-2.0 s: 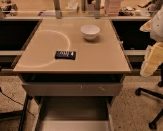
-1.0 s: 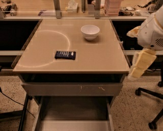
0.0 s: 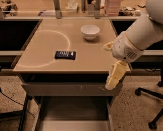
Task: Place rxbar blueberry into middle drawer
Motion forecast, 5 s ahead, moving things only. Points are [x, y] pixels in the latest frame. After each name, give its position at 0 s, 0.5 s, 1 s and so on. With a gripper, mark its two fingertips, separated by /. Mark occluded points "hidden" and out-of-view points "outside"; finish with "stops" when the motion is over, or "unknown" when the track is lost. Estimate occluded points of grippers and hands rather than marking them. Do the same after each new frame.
robot gripper: [109, 88]/[102, 48] [88, 81]/[82, 43] [74, 74]/[68, 37] [69, 70]/[63, 34] [72, 66]/[69, 33] [76, 62]/[74, 32] [74, 59]/[73, 30] [66, 63]/[68, 36] [59, 68]/[62, 43] [58, 68]/[59, 47] [57, 66]/[57, 49]

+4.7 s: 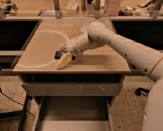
dark blue snack bar: [65, 55] [66, 56] [66, 57] [66, 58] [69, 62] [72, 66] [73, 69] [73, 73] [70, 78] [64, 79] [70, 85]
robot gripper: [58, 68]/[58, 48] [57, 66]/[57, 50] [56, 64]/[56, 52] [55, 63]/[55, 54] [58, 65]/[58, 58] [62, 68]/[62, 61] [62, 69]/[62, 64] [62, 70]/[63, 66] [63, 74]/[64, 71] [58, 75]/[59, 72] [64, 81]/[65, 77]

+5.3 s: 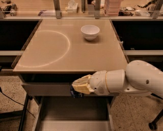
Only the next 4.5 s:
dark blue snack bar: [77, 91] [82, 98] [85, 105] [86, 108] [87, 115] [86, 116] [86, 117] [86, 117] [84, 116] [83, 116]
robot gripper: [73, 86]/[73, 83] [78, 94]/[79, 91] [83, 101]/[84, 98] [84, 104]/[84, 100] [85, 111]/[86, 108] [85, 112]/[86, 110] [85, 114]/[86, 111] [84, 115]/[87, 111] [81, 117]/[90, 110] [80, 119]/[92, 109]

